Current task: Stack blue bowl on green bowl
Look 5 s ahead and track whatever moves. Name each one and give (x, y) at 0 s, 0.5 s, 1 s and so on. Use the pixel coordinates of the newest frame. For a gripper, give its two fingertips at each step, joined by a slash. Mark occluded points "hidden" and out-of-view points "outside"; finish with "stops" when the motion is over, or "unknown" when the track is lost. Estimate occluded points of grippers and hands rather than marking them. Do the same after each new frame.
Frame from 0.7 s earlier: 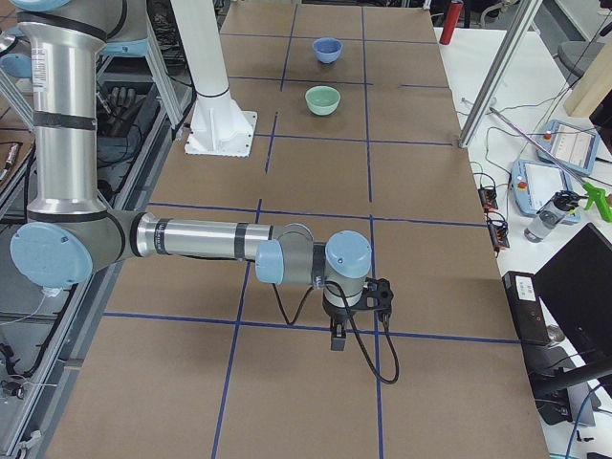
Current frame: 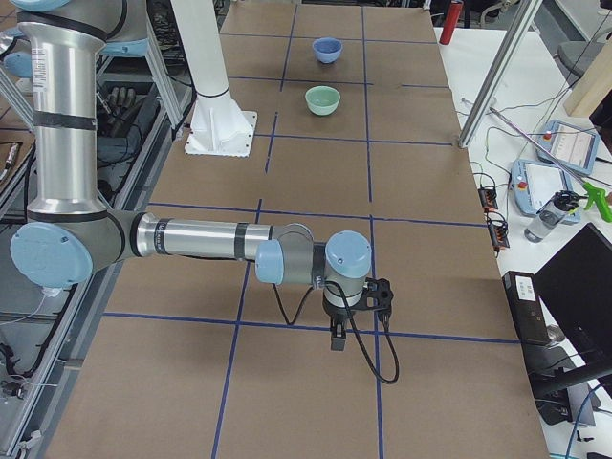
blue bowl: (327, 50) (327, 50) (327, 50) (327, 50) (329, 49) (332, 48) (334, 59) (335, 70) (331, 79) (326, 88) (322, 96)
left gripper: outside outside outside (332, 43)/(332, 39) (332, 41)/(332, 38) (332, 39)/(332, 36) (331, 50)/(331, 47) (331, 61)/(331, 58) (327, 70)/(326, 67) (323, 78)/(321, 76) (321, 83)/(319, 81)

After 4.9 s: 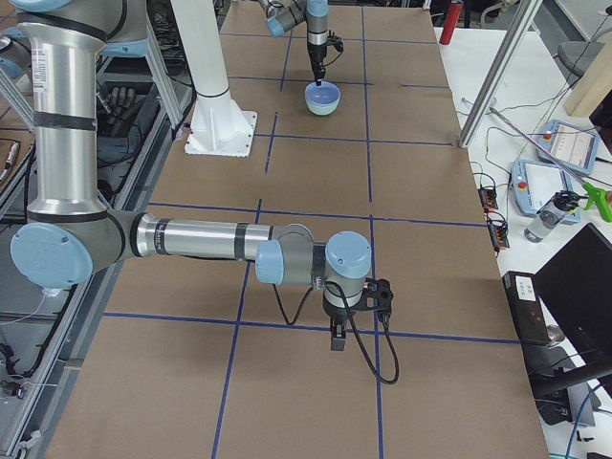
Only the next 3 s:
left gripper: (319, 86)/(318, 83) (328, 67)/(328, 63) (334, 55)/(334, 52) outside outside outside outside

